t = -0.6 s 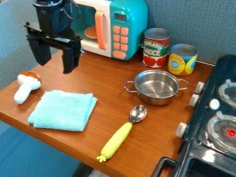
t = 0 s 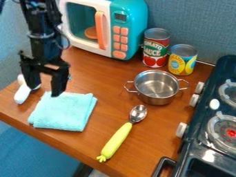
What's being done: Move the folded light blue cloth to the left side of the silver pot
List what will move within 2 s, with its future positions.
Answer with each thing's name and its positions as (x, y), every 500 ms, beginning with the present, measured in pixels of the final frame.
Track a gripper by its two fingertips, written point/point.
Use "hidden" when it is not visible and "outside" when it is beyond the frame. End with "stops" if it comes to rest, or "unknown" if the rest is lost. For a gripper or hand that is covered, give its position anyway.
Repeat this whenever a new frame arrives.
folded light blue cloth: (63, 110) (63, 110) (64, 111) (103, 90) (116, 81)
black robot gripper: (35, 87)/(56, 95) (32, 112)/(55, 119) (34, 120)/(56, 128) (77, 97)/(96, 104) (90, 87)/(110, 94)

